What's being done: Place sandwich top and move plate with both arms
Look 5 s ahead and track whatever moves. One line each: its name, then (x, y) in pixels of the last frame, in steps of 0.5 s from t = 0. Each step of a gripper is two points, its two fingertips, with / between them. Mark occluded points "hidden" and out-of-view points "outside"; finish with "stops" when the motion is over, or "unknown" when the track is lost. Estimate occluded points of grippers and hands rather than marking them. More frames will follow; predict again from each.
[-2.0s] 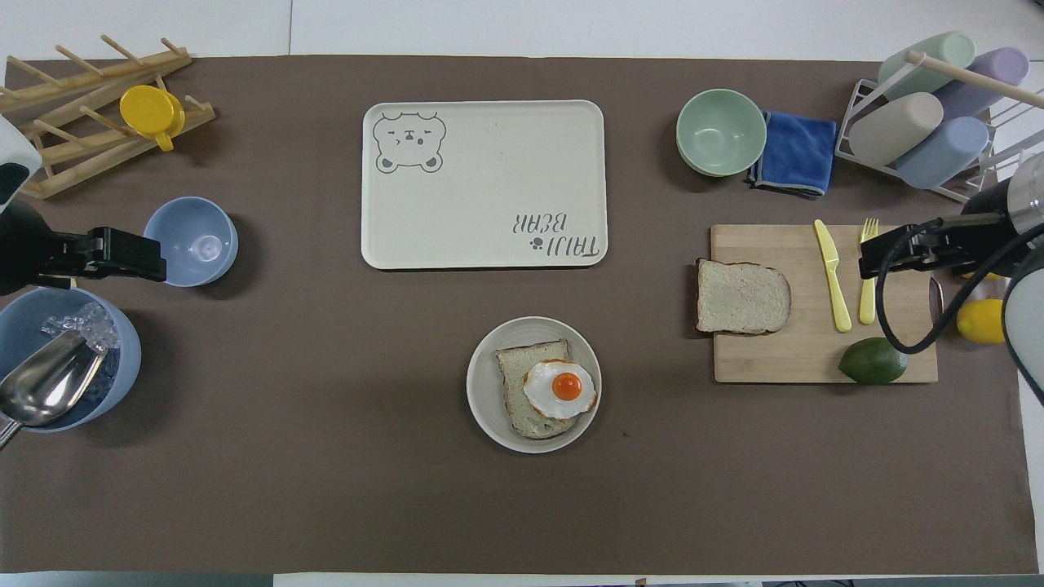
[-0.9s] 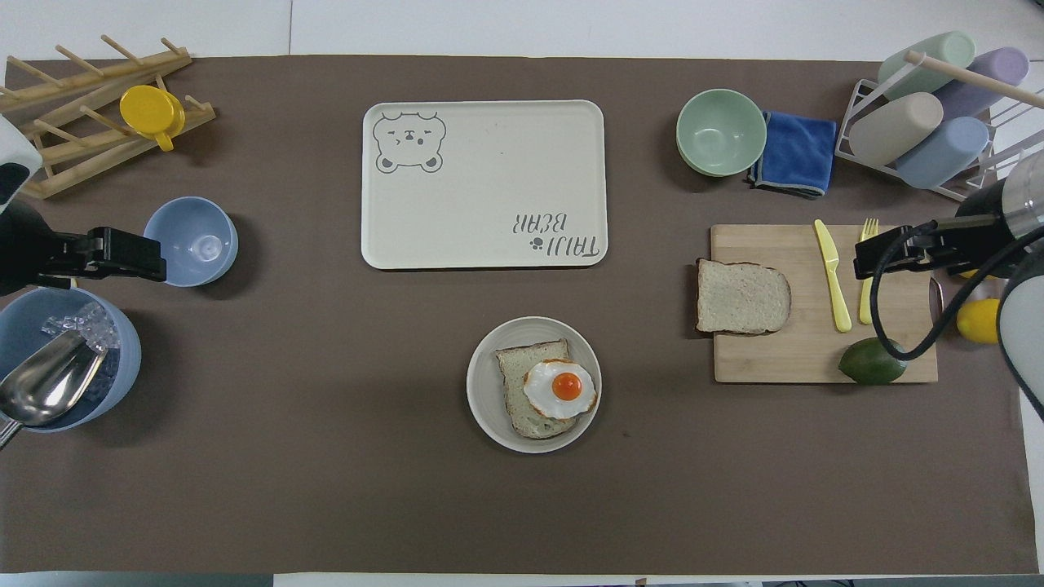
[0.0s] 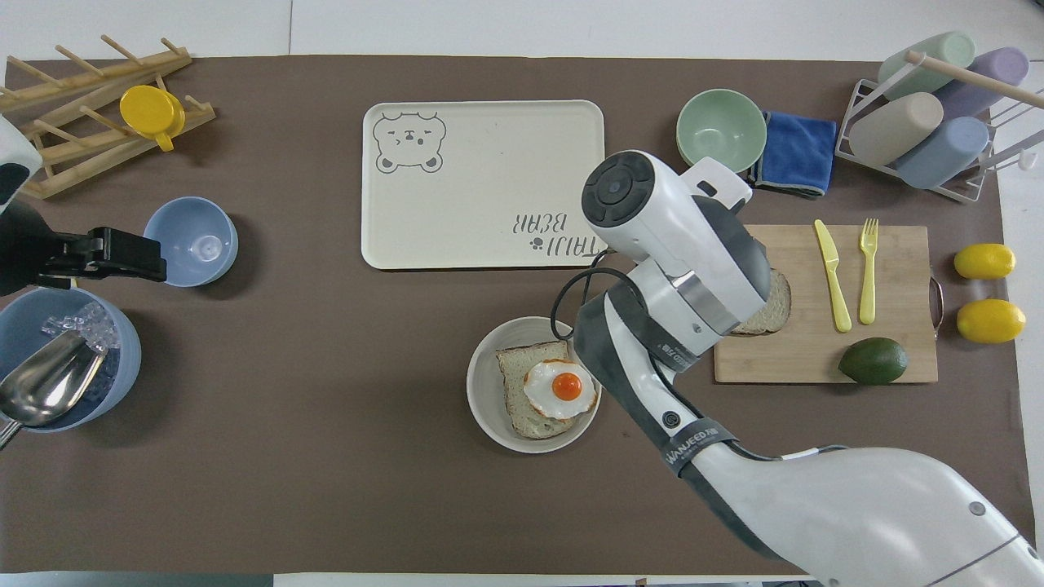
plain bread slice: (742, 298) (742, 298) (742, 298) (747, 300) (733, 302) (666, 327) (568, 370) (545, 380) hidden (545, 380) (545, 380)
robot's right gripper: (739, 268)/(675, 271) (738, 289)/(679, 286) (735, 299)/(678, 297) (725, 302)/(702, 302) (712, 308)/(702, 308) (592, 370)/(586, 370) (531, 387)/(525, 387) (522, 386)/(500, 385) (574, 335)/(508, 331) (766, 243)/(690, 229) (883, 271)/(795, 258)

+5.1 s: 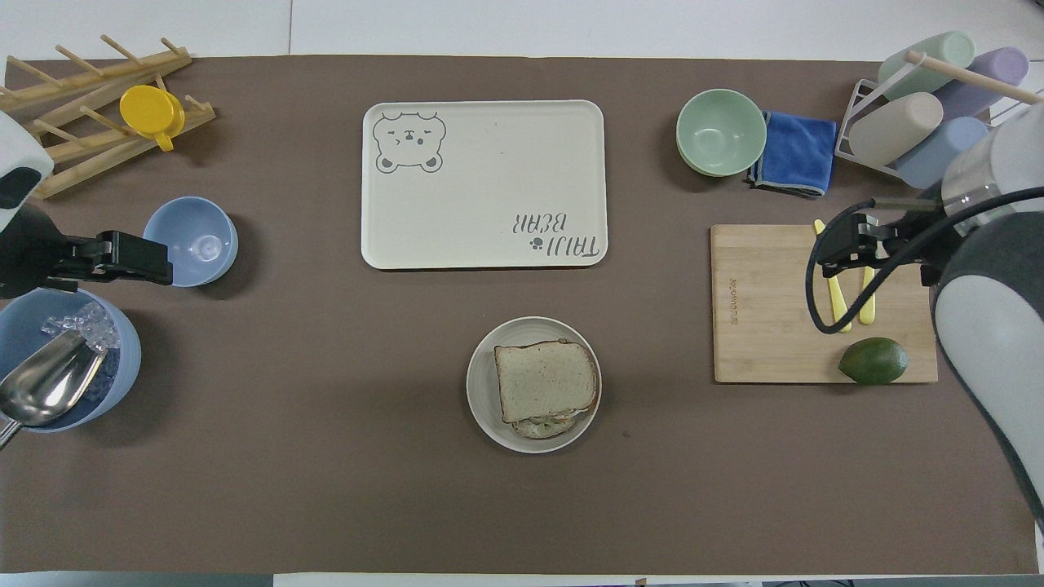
plain bread slice: (545, 380) (545, 380) (545, 380) (545, 380) (545, 380) (545, 380) (545, 379) (545, 375) (540, 351) (531, 309) (501, 218)
round white plate: (533, 385) (533, 385) (533, 385) (533, 385) (533, 385) (533, 385) (534, 384) (534, 380) (527, 358) (518, 321) (491, 233)
bread slice with fried egg: (542, 390) (542, 390) (542, 390) (542, 390) (542, 390) (542, 390) (542, 389) (541, 385) (536, 365) (527, 327) (503, 241)
robot's left gripper: (161, 271)/(70, 279) (278, 290)/(200, 298) (402, 343)/(334, 347) (468, 374)/(412, 384) (479, 382)/(435, 394) (485, 384)/(449, 392) (476, 387)/(465, 389) (474, 386)/(471, 387) (465, 363)/(463, 364) (450, 327)/(447, 328) (421, 244)/(419, 245)
robot's right gripper: (919, 278)/(827, 270) (1024, 283)/(928, 281) (992, 287)/(901, 286) (1024, 290)/(934, 290) stops

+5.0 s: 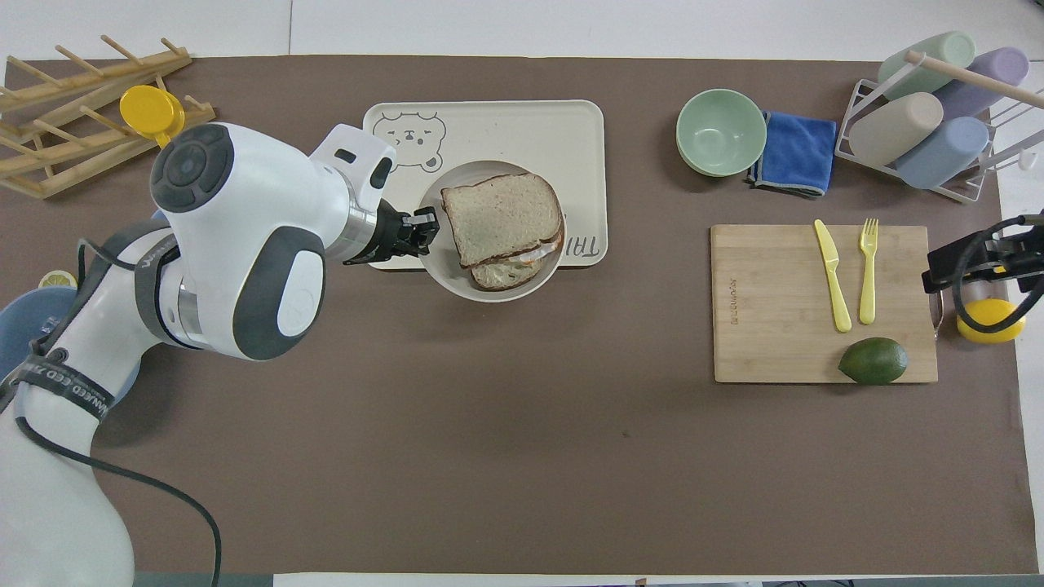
plain bread slice: (501, 217) (492, 178) (488, 157) (492, 168) stops
round white plate: (491, 232) (483, 191) (480, 169) (482, 180) stops
bread slice with fried egg: (502, 240) (493, 198) (490, 177) (492, 186) stops
robot's left gripper: (421, 242)/(419, 243) (419, 200)/(416, 201) (416, 179)/(414, 180) (424, 189)/(421, 190) (435, 184)/(400, 192) (398, 161)/(344, 175) (278, 171)/(208, 180) (189, 230)/(101, 237) (161, 279)/(70, 285) (157, 265)/(66, 269) (155, 312)/(64, 316)

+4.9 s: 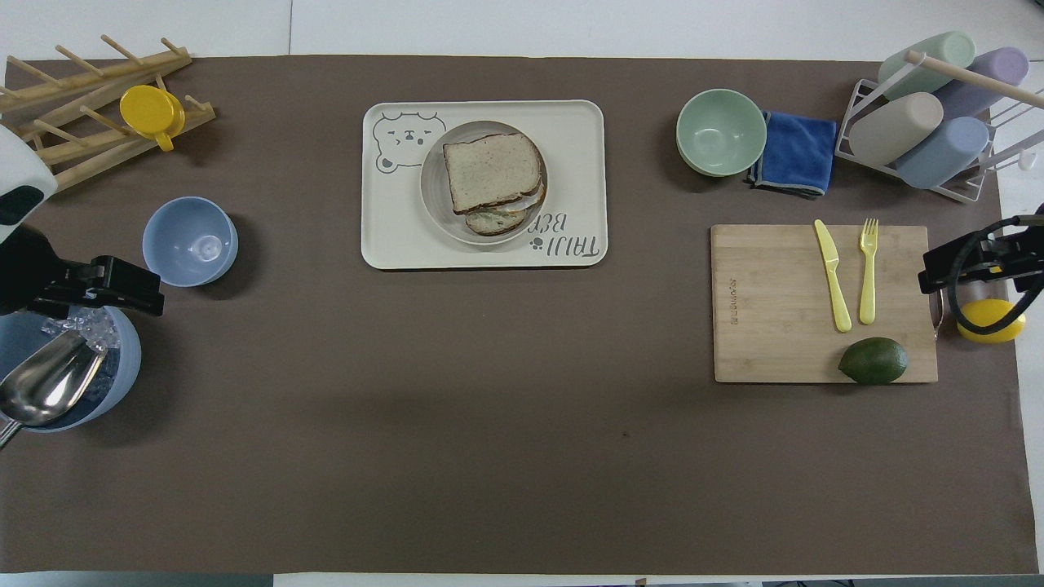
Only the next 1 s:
robot's left gripper: (152, 301)/(61, 306) (145, 296)/(50, 299) (152, 268)/(59, 271)

